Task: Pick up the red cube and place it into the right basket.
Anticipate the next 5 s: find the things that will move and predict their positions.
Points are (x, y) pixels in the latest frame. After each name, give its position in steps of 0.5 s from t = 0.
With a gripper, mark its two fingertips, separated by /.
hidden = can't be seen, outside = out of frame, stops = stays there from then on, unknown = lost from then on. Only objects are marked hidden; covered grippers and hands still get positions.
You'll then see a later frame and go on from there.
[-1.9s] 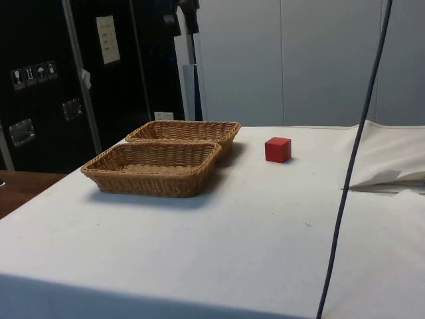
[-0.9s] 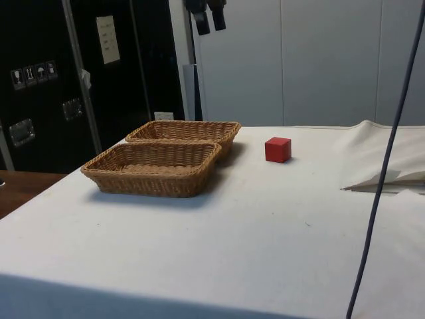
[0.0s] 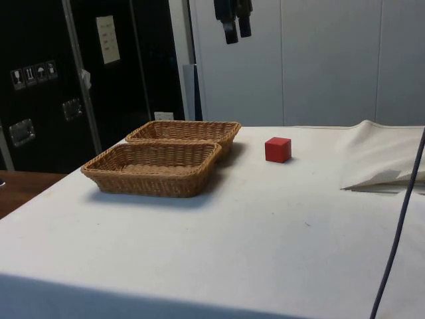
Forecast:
black two-finger gripper: (232, 42)/(246, 35) (246, 55)/(258, 49) (256, 75)/(268, 68) (266, 94)/(278, 86) (272, 111)/(285, 102) (274, 120)/(287, 109) (270, 126)/(283, 115) (270, 134)/(283, 123) (269, 143)/(282, 131) (269, 150)/(282, 138) (269, 149)/(282, 139)

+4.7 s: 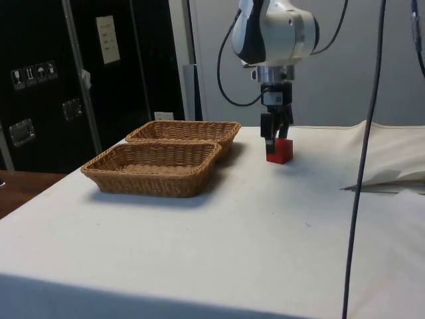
red cube: (280, 151) (280, 151) (280, 151) (280, 151) (280, 151) (279, 151) (278, 147) (275, 137) (272, 127) (263, 118) (254, 110)
black two-finger gripper: (270, 152)/(282, 140) (269, 148)/(282, 138) (276, 148)/(289, 138) (274, 154)/(288, 143) (271, 155)/(287, 145) (270, 156)/(286, 146) (271, 153)/(282, 144) (268, 143)/(279, 134) (265, 133)/(276, 124) (257, 124)/(268, 115) (248, 116)/(258, 107)

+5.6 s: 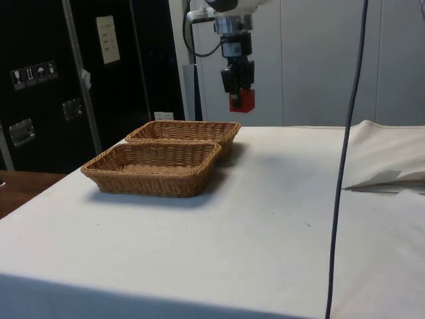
red cube: (242, 100) (224, 104) (204, 116) (194, 125) (188, 129) (182, 135) stops
black two-finger gripper: (236, 106)/(247, 97) (218, 110)/(229, 101) (198, 122)/(209, 112) (188, 131)/(200, 121) (182, 135)/(194, 125) (176, 134)/(193, 126) (171, 121)/(191, 114) (166, 104)/(186, 99) (159, 86)/(181, 83) (154, 67)/(177, 66) (150, 56)/(174, 56)

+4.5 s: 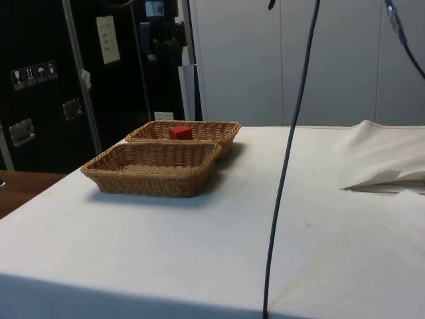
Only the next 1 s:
black two-finger gripper: (153, 66)/(177, 64) (150, 55)/(174, 56) (148, 52)/(173, 53)

